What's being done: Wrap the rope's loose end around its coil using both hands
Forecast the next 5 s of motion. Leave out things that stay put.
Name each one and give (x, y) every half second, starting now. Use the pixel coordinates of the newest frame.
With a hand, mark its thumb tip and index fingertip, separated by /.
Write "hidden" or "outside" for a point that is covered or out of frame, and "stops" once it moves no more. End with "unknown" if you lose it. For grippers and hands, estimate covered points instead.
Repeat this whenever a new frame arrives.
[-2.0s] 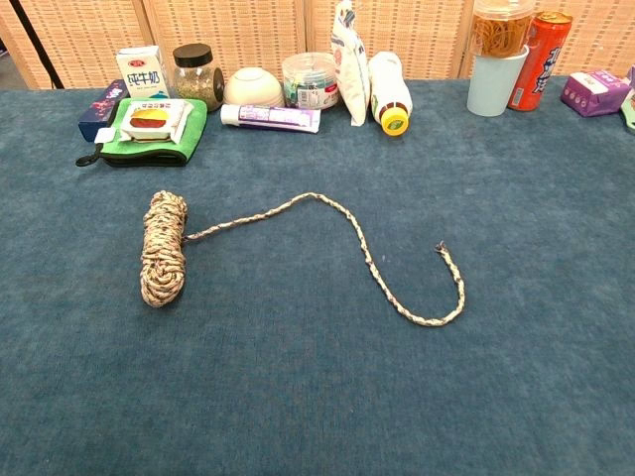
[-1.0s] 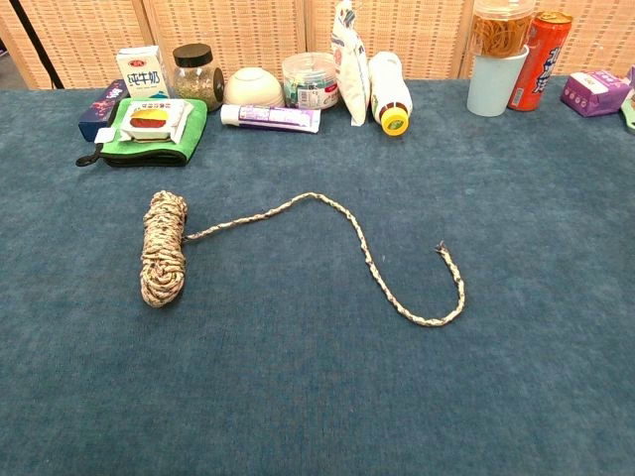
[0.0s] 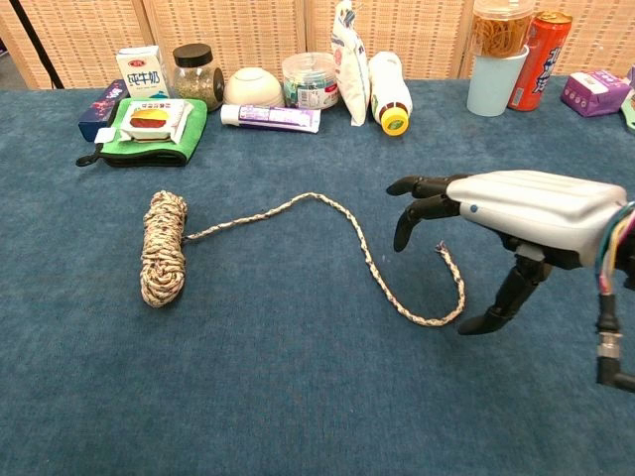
right robot hand: (460, 330)/(398, 249) (434, 323)/(391, 269) (429, 322)/(407, 292) (428, 324)/(409, 298) (430, 331)/(413, 307) (430, 323)/(418, 311) (428, 319)/(419, 311) (428, 314)/(421, 307) (427, 310)/(422, 304) (428, 307)/(423, 301) (435, 292)/(430, 286)

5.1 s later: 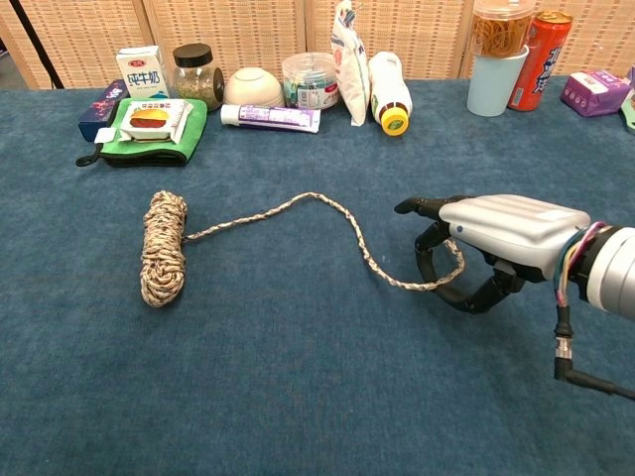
beige braided rope coil with loose end: (224, 245) (225, 244) (226, 244) (226, 243) (225, 243) (205, 219) (197, 218) stops
left robot hand: outside (8, 242)/(88, 107) (115, 238)/(195, 109) (177, 269)/(240, 147) (166, 276)/(215, 164) (114, 227)/(152, 119) (112, 214)/(145, 106) (122, 233)/(155, 126) (90, 224)/(119, 126) (78, 218)/(105, 136) (85, 227)/(109, 128)
right robot hand: (437, 289)/(432, 283) (446, 280)/(440, 274) (451, 278)/(446, 272) (455, 269)/(450, 264) (455, 269)/(450, 264) (458, 266)/(454, 260) (462, 264)/(457, 258) (464, 261)/(460, 256) stops

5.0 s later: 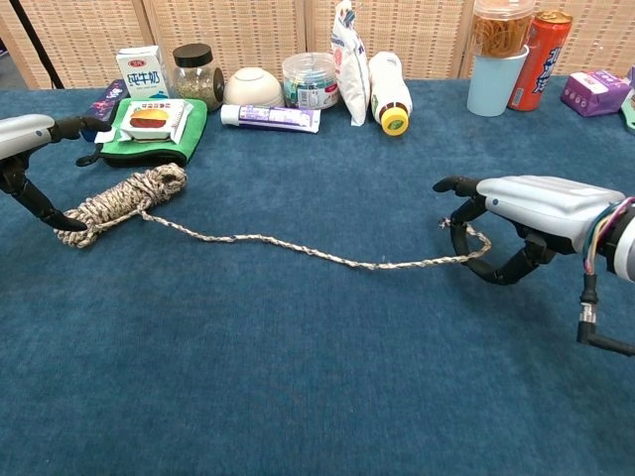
beige braided rope coil with loose end: (195, 217) (195, 217) (195, 216) (195, 216) (192, 209) (192, 207) (204, 191) (224, 172) (258, 176) (285, 183) (292, 187)
left robot hand: (85, 227)/(109, 128) (100, 236)/(118, 145) (99, 242)/(116, 153) (109, 238)/(123, 159) (101, 227)/(124, 181) (108, 209)/(125, 177) (128, 188)/(149, 157) (158, 165)/(184, 134) (203, 178)/(234, 151) (240, 202)/(273, 177) (246, 212)/(284, 187)
right robot hand: (466, 261)/(462, 256) (462, 259)/(458, 254) (461, 252)/(457, 246) (461, 249)/(457, 243) (464, 248)/(460, 242) (466, 246)/(462, 240) (454, 222)/(449, 217) (434, 185)/(428, 180) (394, 112)/(389, 107) (359, 39)/(355, 35) (353, 0)/(349, 0)

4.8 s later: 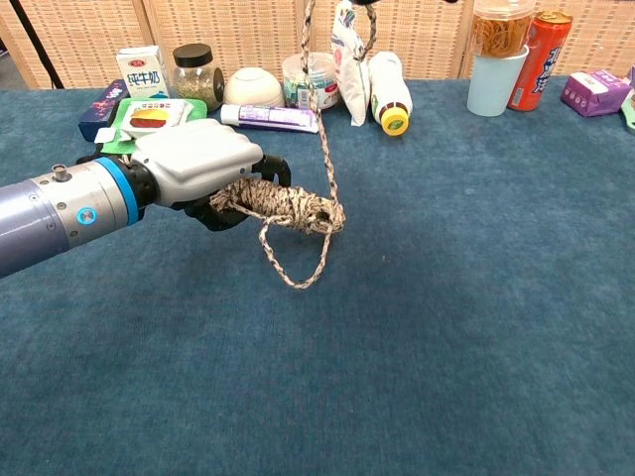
beige braided rope coil with loose end: (292, 187) (293, 187) (283, 199) (285, 208) (295, 204) (305, 177) (317, 130) (325, 99) (328, 82) (329, 81) (331, 95)
left robot hand: (247, 211)/(285, 187) (244, 212)/(283, 186) (235, 229)/(276, 203) (235, 241)/(279, 214) (236, 238)/(284, 205) (247, 203)/(295, 161) (262, 151)/(304, 100) (277, 107)/(311, 55) (292, 79)/(317, 33) (290, 71)/(311, 29) (288, 94)/(310, 56)
right robot hand: (353, 0)/(349, 0) outside outside outside outside (445, 45)/(443, 39) (426, 101)/(424, 94) (414, 141)/(413, 134) (415, 162)/(415, 155) (430, 151)/(428, 143) (422, 109)/(420, 100)

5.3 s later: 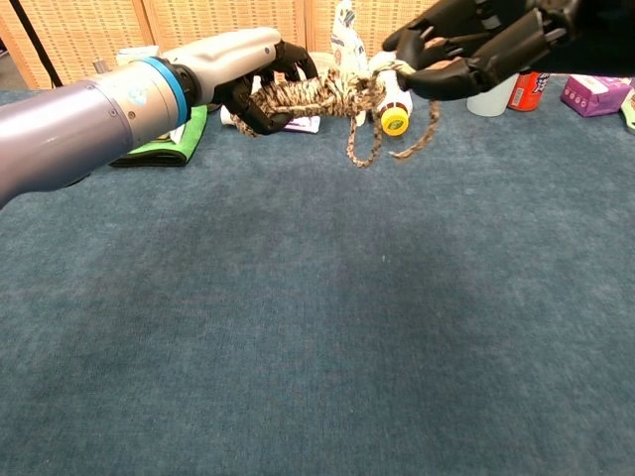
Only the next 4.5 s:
beige braided rope coil with loose end: (333, 105) (322, 111) (325, 128) (329, 145) (335, 153) (340, 152) (348, 145) (358, 127) (359, 103) (352, 95)
left robot hand: (291, 116)/(314, 81) (294, 139)/(319, 106) (297, 158)/(326, 127) (299, 173)/(331, 142) (296, 178)/(331, 147) (293, 177)/(332, 145) (299, 169)/(340, 133) (311, 146)/(349, 105) (316, 116)/(347, 71) (312, 102)/(338, 58)
right robot hand: (406, 78)/(405, 68) (319, 42)/(316, 32) outside outside outside outside (460, 42)/(461, 35) (466, 93)/(467, 86) (465, 138)/(466, 131) (472, 163)/(473, 155)

